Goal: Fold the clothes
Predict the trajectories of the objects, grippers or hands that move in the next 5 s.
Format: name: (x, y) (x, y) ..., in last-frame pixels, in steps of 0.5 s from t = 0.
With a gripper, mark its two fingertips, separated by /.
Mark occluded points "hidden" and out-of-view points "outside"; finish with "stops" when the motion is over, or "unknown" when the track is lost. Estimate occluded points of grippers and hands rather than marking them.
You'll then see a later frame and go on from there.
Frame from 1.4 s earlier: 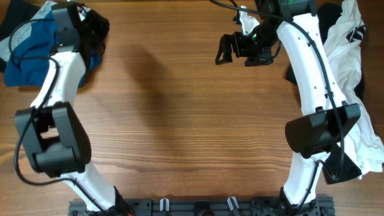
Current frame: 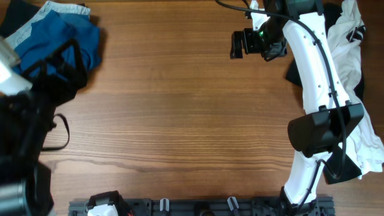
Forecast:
robot's left gripper: (42, 61)/(74, 43) (15, 77)/(60, 68) (3, 78)/(53, 71) (16, 86)/(62, 78) outside/(44, 93) outside (46, 121)/(89, 122) (83, 115)/(113, 110) (89, 122)/(116, 114) stops
robot's right gripper: (232, 56)/(261, 55) (229, 42)/(258, 41) (228, 40)/(257, 38) (228, 40)/(257, 38) (228, 40)/(257, 38) (228, 40)/(257, 38) (228, 39)/(257, 38) (228, 39)/(257, 38) (228, 39)/(257, 37) (228, 39)/(257, 37) (229, 32)/(258, 30)

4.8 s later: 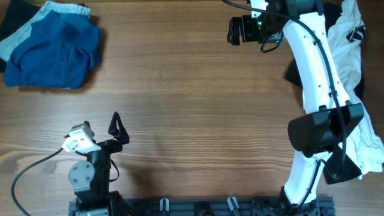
robot's right gripper: (228, 39)/(257, 37) outside (285, 5)/outside (287, 87)/(330, 80) (265, 110)/(293, 108) (258, 115)/(284, 115) stops

